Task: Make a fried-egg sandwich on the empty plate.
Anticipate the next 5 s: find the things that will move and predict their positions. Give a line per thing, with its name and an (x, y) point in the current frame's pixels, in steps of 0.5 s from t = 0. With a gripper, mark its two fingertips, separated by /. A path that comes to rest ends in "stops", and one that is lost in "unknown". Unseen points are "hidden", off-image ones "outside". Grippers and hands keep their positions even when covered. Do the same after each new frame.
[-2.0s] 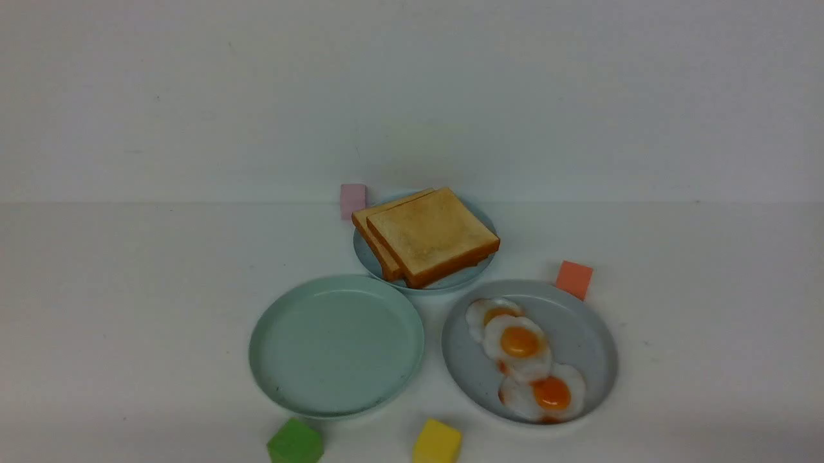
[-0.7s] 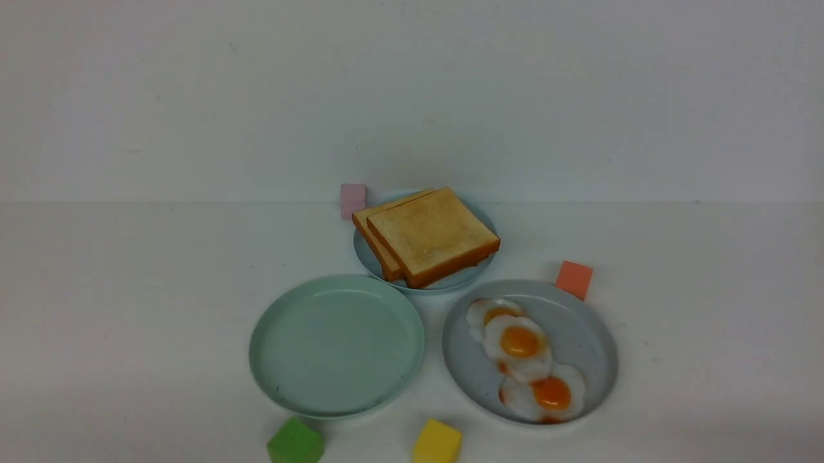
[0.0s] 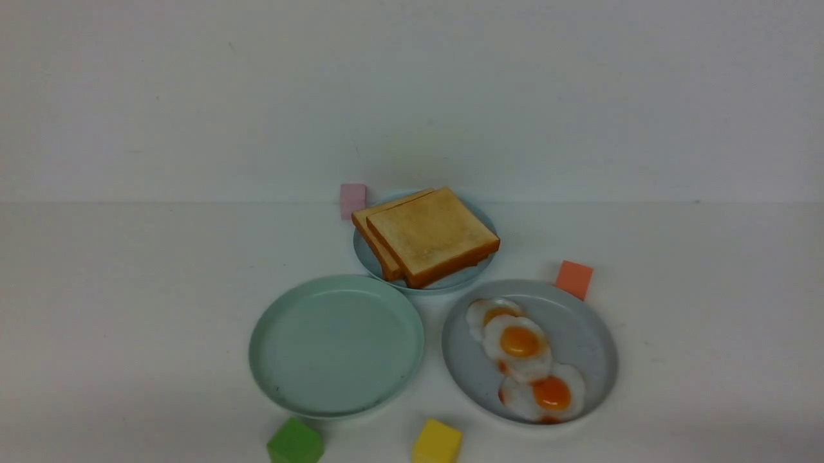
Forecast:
robot's left gripper: outside outside outside (162, 293)/(162, 292) (191, 219)/(191, 219) (204, 339)/(204, 339) (346, 281)/(346, 281) (433, 251)/(433, 251) (453, 228)/(481, 251) (451, 226)/(479, 253) (434, 219)/(463, 247)

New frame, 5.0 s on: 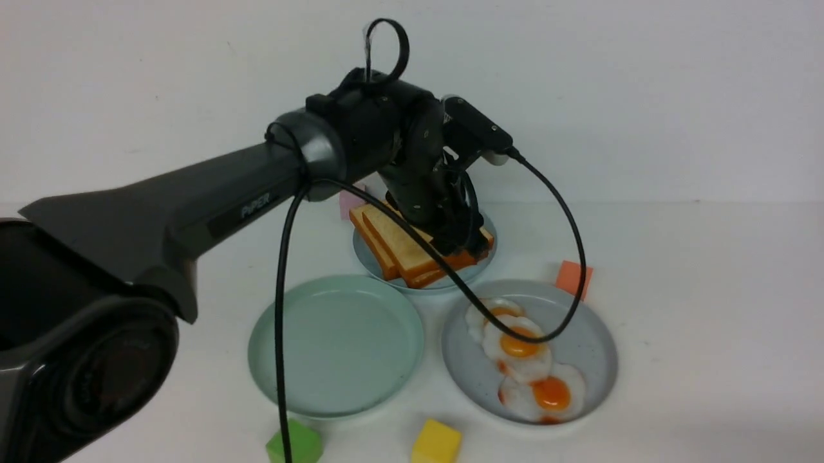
toast slice: (429, 234) (429, 232) (425, 228) (401, 217) (341, 247) (320, 310) (333, 321) (333, 327) (335, 339) (337, 346) (337, 346)
robot's left gripper: (434, 219)/(463, 247) (435, 232)/(461, 261) (439, 237)/(454, 255) (449, 187)/(456, 193) (357, 258)/(366, 265) (338, 323)/(344, 331) (356, 312)/(361, 321) (353, 323)/(368, 345) (343, 314)/(371, 349) (301, 169)/(301, 169) (216, 382)/(216, 382)

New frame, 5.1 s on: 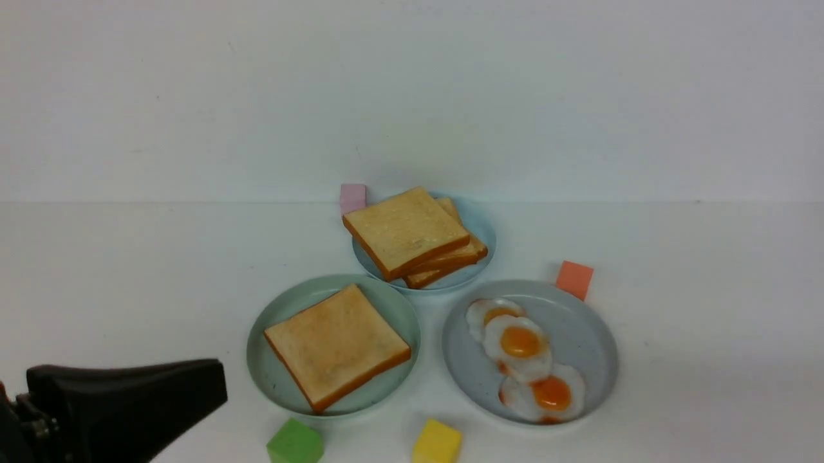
fried egg: (518, 347) (518, 347) (518, 347) (519, 348) (520, 349) (520, 347) (520, 343) (520, 338) (378, 331) (341, 327) (337, 366)
robot's left gripper: (217, 383)/(217, 383) (224, 394)/(224, 394) (227, 421)/(227, 421) (227, 423)/(227, 423) (225, 422)/(225, 422) (225, 421)/(225, 422) (225, 423)/(225, 423) (225, 423)/(225, 423) (194, 297)/(195, 298) (180, 264)/(182, 265) (186, 279)/(189, 281)
robot's right gripper: outside (684, 371)/(686, 370) (509, 347)/(531, 329) (491, 379)/(542, 339) (503, 377)/(553, 351) (494, 385)/(540, 362) (502, 386)/(546, 361) (502, 363)/(548, 338) (343, 365)/(390, 331) (329, 353)/(373, 325) (327, 324)/(375, 292)

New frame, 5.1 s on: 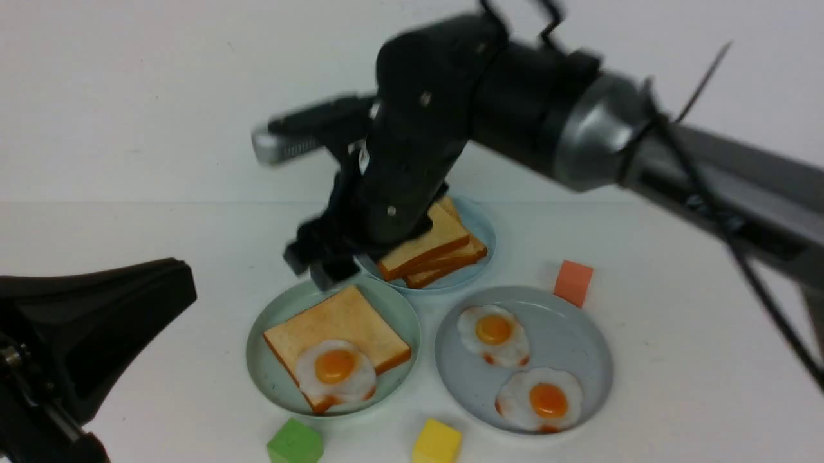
toast slice: (406, 232) (406, 232) (406, 232) (406, 232) (406, 232) (406, 232) (394, 254) (376, 291) (353, 324) (345, 334) (344, 337)
robot's left gripper: (186, 279)/(190, 282) (207, 323)/(209, 325) (362, 321)/(362, 321) (430, 256)/(430, 256) (426, 224)/(452, 250) (421, 234)/(446, 262) (427, 239)/(435, 248) (430, 199)/(432, 201) (379, 333)/(380, 335) (385, 338)/(386, 340) (379, 345)/(380, 348)
robot's right gripper: (322, 290)/(368, 261) (388, 252)/(404, 239) (632, 263)/(639, 257) outside outside outside outside outside outside outside outside

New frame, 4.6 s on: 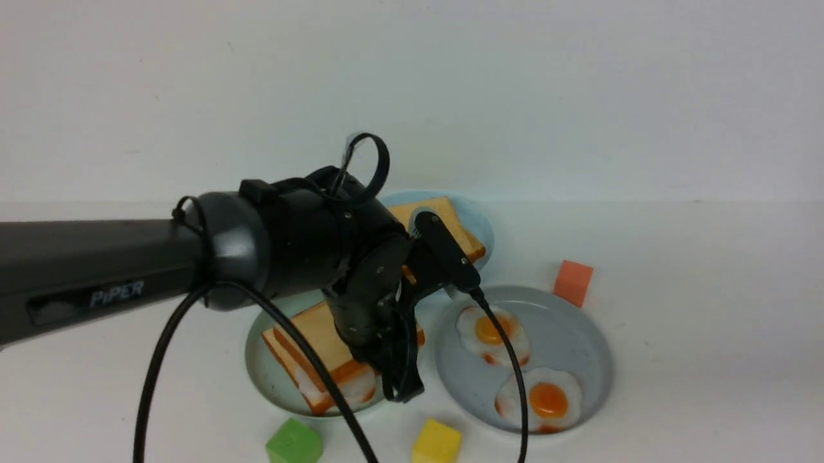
robot's left gripper: (381, 346)/(382, 349) (375, 342)/(377, 345) (375, 346)/(376, 349) (371, 343)/(381, 361) (367, 325)/(384, 355) (386, 198)/(394, 204) (179, 401)/(179, 401) outside outside stops

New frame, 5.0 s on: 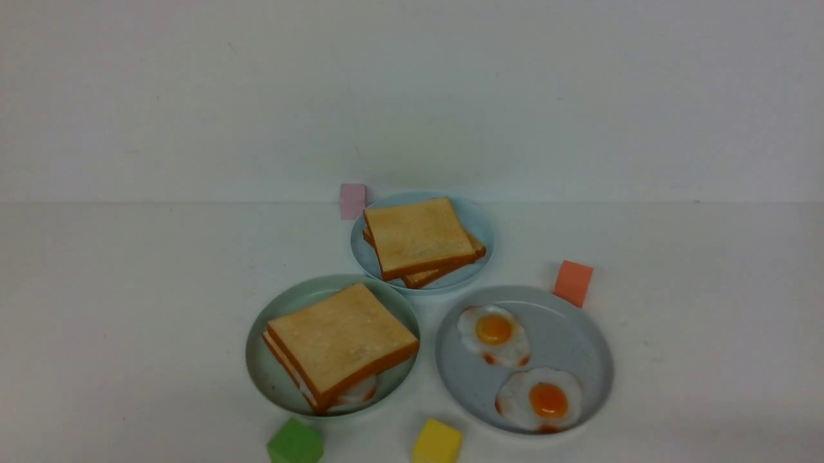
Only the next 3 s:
robot's left gripper: outside outside (137, 438)/(137, 439) outside stops

